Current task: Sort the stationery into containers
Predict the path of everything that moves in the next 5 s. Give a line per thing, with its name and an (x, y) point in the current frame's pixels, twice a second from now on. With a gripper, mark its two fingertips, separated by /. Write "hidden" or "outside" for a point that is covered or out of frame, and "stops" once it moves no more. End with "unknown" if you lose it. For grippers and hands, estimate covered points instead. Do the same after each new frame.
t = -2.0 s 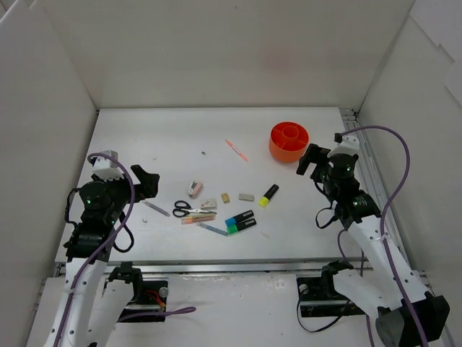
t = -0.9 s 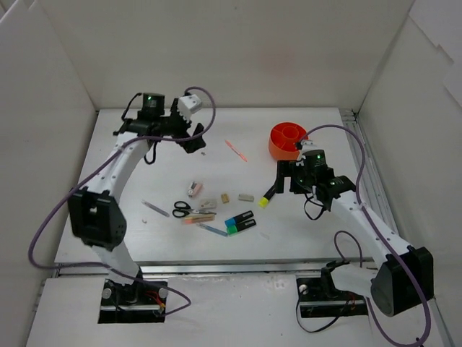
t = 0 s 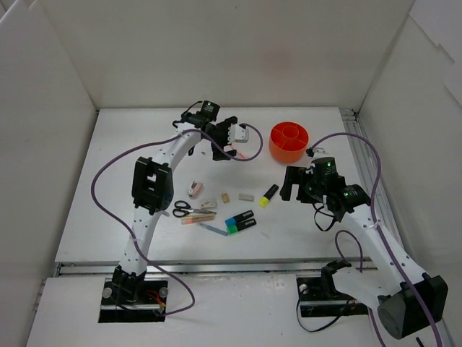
orange pen: (236, 150) (236, 150) (236, 150) (236, 150) (236, 150) (238, 149) (243, 146) (246, 144) (249, 141) (252, 138) (245, 146)
robot's left gripper: (234, 138)/(233, 159) (239, 131)/(242, 151) (236, 134)/(247, 148) (230, 136)/(246, 143) (220, 145)/(239, 145) (215, 152)/(234, 147) (222, 157)/(241, 152) (198, 160)/(220, 154) (159, 164)/(181, 155) (147, 166)/(170, 157) (143, 167)/(166, 158)
robot's right gripper: (281, 193)/(305, 195) (277, 188)/(301, 190) (278, 186)/(302, 190) (281, 185)/(305, 189) (282, 185)/(306, 189) (285, 184)/(310, 188) (289, 184)/(315, 187) (258, 150)/(281, 149) (233, 133)/(252, 125) (239, 143)/(256, 134) (249, 142)/(252, 141)

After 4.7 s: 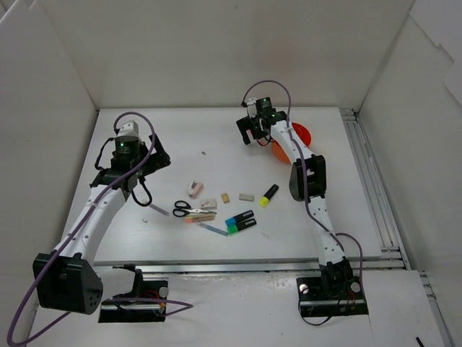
orange pen: (253, 137) (241, 149) (229, 162) (219, 183) (219, 189) (221, 193) (224, 192) (224, 190) (223, 187) (223, 178) (220, 172)
robot's left gripper: (146, 167)/(169, 157) (143, 167)/(166, 158) (180, 162)/(196, 177) (206, 180)/(211, 208) (209, 186)/(215, 210) (208, 183)/(214, 209) (217, 172)/(218, 202) (221, 179)/(217, 202) (221, 188)/(221, 189) (222, 181)/(222, 182) (222, 166)/(223, 167)
robot's right gripper: (243, 141)/(259, 134) (248, 144)/(248, 144) (228, 165)/(228, 165) (218, 185)/(218, 185) (216, 192)/(216, 192) (218, 189)/(219, 189) (219, 192)/(220, 192) (219, 192)/(219, 192) (220, 186)/(220, 186) (232, 168)/(244, 169) (268, 195)/(287, 192)

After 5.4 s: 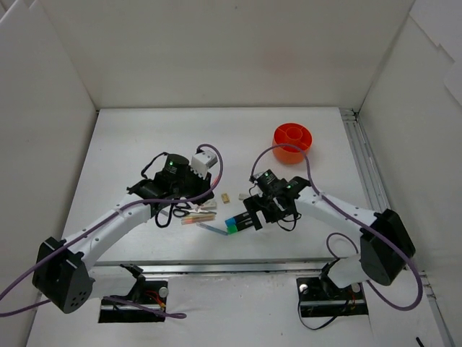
orange pen: (212, 187) (209, 187) (210, 186) (215, 184) (219, 183) (219, 181) (218, 179) (217, 178) stops
robot's right gripper: (257, 228)/(278, 219) (259, 237)/(270, 232) (263, 237)/(264, 237) (252, 185)/(252, 185) (231, 156)/(232, 156) (226, 155)/(226, 155) (225, 155)/(226, 155) (224, 157)/(225, 157) (222, 160)/(222, 160) stops

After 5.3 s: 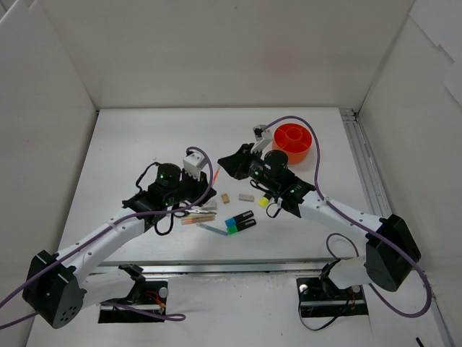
orange pen: (214, 181) (214, 180) (213, 180) (212, 180) (211, 175) (210, 167) (204, 165) (202, 165) (203, 161) (204, 153) (203, 151)
robot's left gripper: (215, 191)/(216, 191) (215, 191)/(215, 192) (214, 191)/(215, 191) (214, 190)/(215, 190) (215, 181)/(216, 181) (213, 173)/(213, 174) (207, 171)/(208, 172) (201, 176)/(202, 177) (207, 166)/(208, 167) (208, 162)/(208, 162) (210, 151)/(210, 152)
robot's right gripper: (219, 161)/(220, 161) (220, 160)/(220, 160) (220, 160)/(221, 160) (217, 164)/(217, 164) (215, 161)/(215, 161) (212, 159)/(212, 158) (206, 157)/(206, 157) (202, 163)/(203, 162) (204, 152)/(205, 151) (202, 161)/(208, 158) (203, 178)/(209, 174)

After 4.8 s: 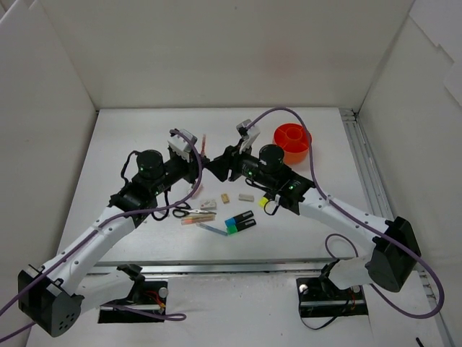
orange pen: (203, 152) (204, 149) (208, 159) (211, 164) (213, 168) (215, 173) (217, 172) (223, 160) (253, 141) (284, 132) (281, 133)
robot's left gripper: (208, 158)/(209, 158) (210, 151)/(211, 152) (214, 161)/(214, 161) (217, 165)/(218, 166) (220, 171)/(220, 171) (223, 179)/(224, 180) (224, 178)/(225, 178) (225, 169)/(228, 172) (201, 165)/(222, 178) (172, 180)/(195, 183) (171, 180)/(194, 183)
robot's right gripper: (206, 166)/(212, 162) (205, 179)/(212, 174) (217, 175)/(226, 167) (208, 167)/(214, 163) (217, 160)/(224, 156) (219, 153)/(227, 147) (213, 160)/(219, 157) (214, 159)/(215, 158) (260, 123)/(261, 123) (280, 120)/(281, 119) (271, 131)/(283, 130)

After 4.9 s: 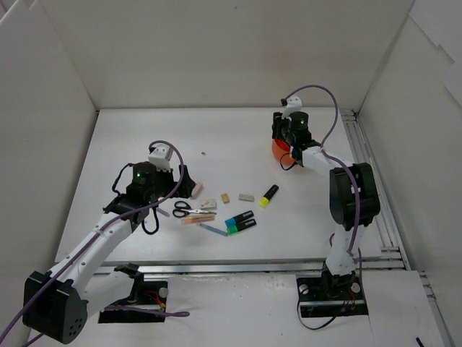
light blue pen: (212, 229) (212, 229) (212, 229) (212, 229) (212, 229) (236, 179) (273, 125) (278, 129) (279, 133) hidden (285, 139)
robot's left gripper: (171, 180)/(194, 183) (172, 183)/(194, 186) (160, 197)/(184, 194) (159, 202)/(181, 198) (158, 204)/(181, 200) (161, 202)/(183, 199) (161, 203)/(182, 198) (161, 204)/(183, 198) (161, 203)/(182, 197) (159, 201)/(181, 195) (158, 207)/(179, 199)
robot's right gripper: (273, 126)/(281, 125) (270, 126)/(292, 124) (223, 193)/(240, 176) (206, 236)/(214, 220) (210, 233)/(211, 231) (217, 200)/(217, 199) (271, 127)/(272, 127) (277, 131)/(278, 131) (277, 131)/(278, 130) (276, 136)/(282, 134) (236, 152)/(255, 136)

